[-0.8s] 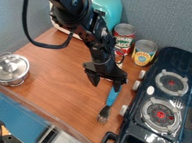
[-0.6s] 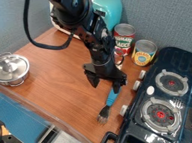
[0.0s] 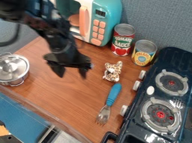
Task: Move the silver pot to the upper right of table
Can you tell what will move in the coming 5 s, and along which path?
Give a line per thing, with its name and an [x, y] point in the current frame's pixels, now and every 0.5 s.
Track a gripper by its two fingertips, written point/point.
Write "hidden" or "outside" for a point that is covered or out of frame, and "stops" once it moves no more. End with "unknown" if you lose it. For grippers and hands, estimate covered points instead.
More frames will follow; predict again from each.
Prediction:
silver pot lid: [11, 67] [11, 67] [11, 67] [11, 67] [10, 65] [17, 61] [40, 54] [79, 50] [86, 61] [88, 65] [87, 65]
leopard plush toy: [113, 72] [113, 72] [113, 72] [113, 72] [113, 72] [113, 72] [113, 72] [112, 71] [109, 69] [105, 68] [103, 68]
black robot gripper: [61, 77]/[84, 79] [18, 72]/[44, 70] [0, 77]/[19, 70] [4, 74]/[16, 70] [7, 72]/[13, 70] [16, 69]/[22, 68] [40, 64]/[45, 63] [78, 58]/[83, 57] [85, 61]/[90, 61] [86, 63]/[91, 62] [82, 63]/[91, 61]

